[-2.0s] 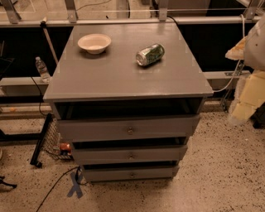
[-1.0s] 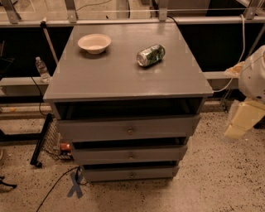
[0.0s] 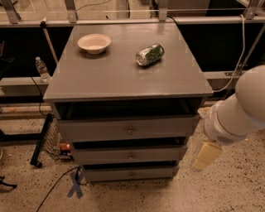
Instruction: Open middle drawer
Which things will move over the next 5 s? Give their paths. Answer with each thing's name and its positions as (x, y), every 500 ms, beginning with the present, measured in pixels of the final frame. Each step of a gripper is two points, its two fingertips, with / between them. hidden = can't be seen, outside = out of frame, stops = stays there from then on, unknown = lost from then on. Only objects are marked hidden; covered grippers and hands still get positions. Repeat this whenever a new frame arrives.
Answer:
robot gripper: (198, 111)/(194, 170) (191, 118)/(184, 173) (189, 124)/(182, 178) (179, 136)/(173, 186) (171, 144)/(166, 191) (169, 145)/(164, 191) (166, 146)/(163, 189) (161, 146)/(160, 187) (160, 145)/(159, 185) (158, 144)/(159, 184) (158, 143)/(159, 183)

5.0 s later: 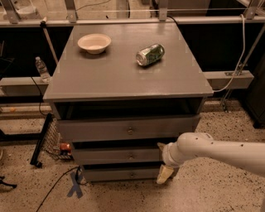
robot gripper: (158, 143)/(159, 183) (157, 141)/(158, 179) (156, 140)/(157, 177) (156, 139)/(156, 175) (157, 139)/(155, 173) (155, 139)/(154, 169) (154, 141)/(152, 159) (153, 143)/(152, 156) (153, 143)/(152, 156) (153, 145)/(152, 158) (153, 149)/(152, 163)

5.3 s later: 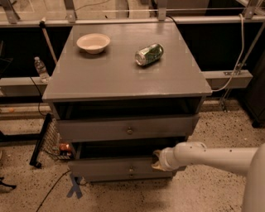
gray wooden drawer: (129, 159) (129, 160) (130, 164) (130, 166) (130, 168) (130, 170) (130, 171) (130, 172) stops
robot gripper: (154, 152)/(152, 166) (154, 154)/(153, 167) (155, 162)/(154, 176) (155, 168)/(155, 182) (156, 172)/(155, 186) (157, 174)/(156, 189) (157, 175)/(156, 190) (158, 178)/(156, 193) (159, 179)/(157, 194) (159, 179)/(156, 195) (159, 178)/(156, 208)

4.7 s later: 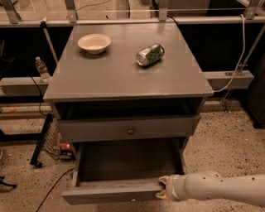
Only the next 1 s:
robot gripper: (159, 179)/(156, 195) (160, 175)/(157, 209) (164, 166)/(160, 210)

